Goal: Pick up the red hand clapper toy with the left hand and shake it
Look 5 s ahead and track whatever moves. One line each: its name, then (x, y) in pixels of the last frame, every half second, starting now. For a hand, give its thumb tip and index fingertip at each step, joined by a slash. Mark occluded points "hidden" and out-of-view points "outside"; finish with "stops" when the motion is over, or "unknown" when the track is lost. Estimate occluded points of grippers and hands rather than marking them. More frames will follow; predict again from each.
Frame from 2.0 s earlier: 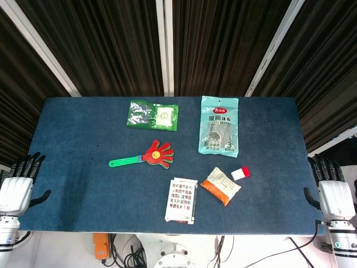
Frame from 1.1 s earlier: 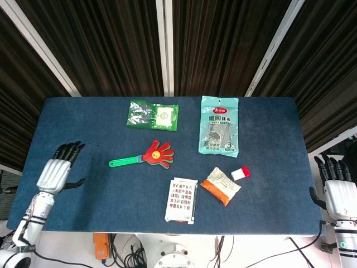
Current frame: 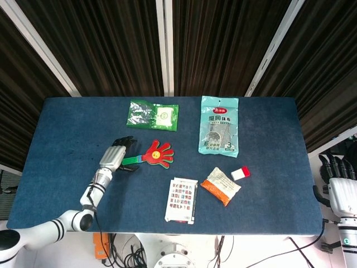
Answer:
red hand clapper toy: (147, 157) (147, 157) (146, 156) (145, 155) (144, 155) (143, 152) (140, 150) (138, 152) (134, 146) (122, 137) (98, 116)
left robot hand: (138, 167)/(137, 141) (139, 167)/(140, 145) (137, 165)/(139, 145) (141, 164)/(144, 149) (140, 162)/(144, 149) (140, 159)/(141, 148) (138, 158)/(139, 145) (134, 159)/(139, 137) (129, 153)/(130, 141) (118, 146)/(118, 134) (103, 132)/(104, 122)

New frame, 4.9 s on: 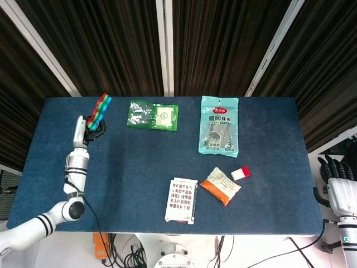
red hand clapper toy: (98, 114) (102, 126) (114, 143) (101, 118) (92, 116) (92, 119) (95, 121) (113, 139) (127, 154) (116, 136) (126, 151)
left robot hand: (104, 131)/(104, 122) (101, 136)/(103, 123) (113, 146)/(116, 138) (106, 133)/(106, 125) (98, 132)/(98, 123) (103, 135)/(102, 124) (108, 137)/(107, 126) (118, 149)/(120, 140) (123, 159)/(126, 149) (115, 146)/(114, 132) (123, 157)/(123, 137)

